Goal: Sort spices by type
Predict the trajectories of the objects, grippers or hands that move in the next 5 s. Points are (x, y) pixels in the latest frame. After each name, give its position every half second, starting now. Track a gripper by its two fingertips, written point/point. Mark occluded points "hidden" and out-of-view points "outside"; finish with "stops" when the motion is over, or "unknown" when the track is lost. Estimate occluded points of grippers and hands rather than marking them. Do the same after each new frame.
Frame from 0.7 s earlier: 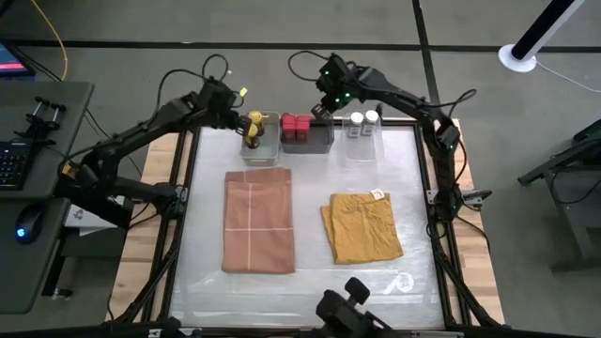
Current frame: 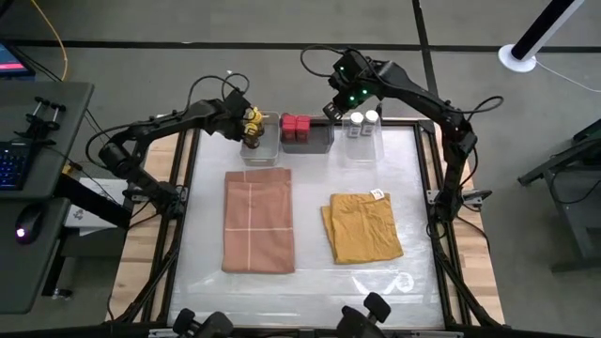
robot's left gripper: (240, 135)/(240, 135) (241, 134)/(241, 134) (252, 126)/(252, 126) (263, 160)/(263, 160) (243, 167)/(243, 167) (229, 182)/(229, 182) (230, 185)/(230, 185) (230, 185)/(230, 185) (230, 185)/(230, 185) (230, 185)/(230, 185) (230, 192)/(230, 192)
robot's right gripper: (334, 108)/(334, 108) (335, 109)/(335, 109) (332, 121)/(332, 121) (357, 145)/(357, 145) (410, 158)/(410, 158) (391, 202)/(391, 202) (351, 203)/(351, 203) (370, 202)/(370, 202) (369, 208)/(369, 208) (378, 201)/(378, 201) (378, 201)/(378, 201)

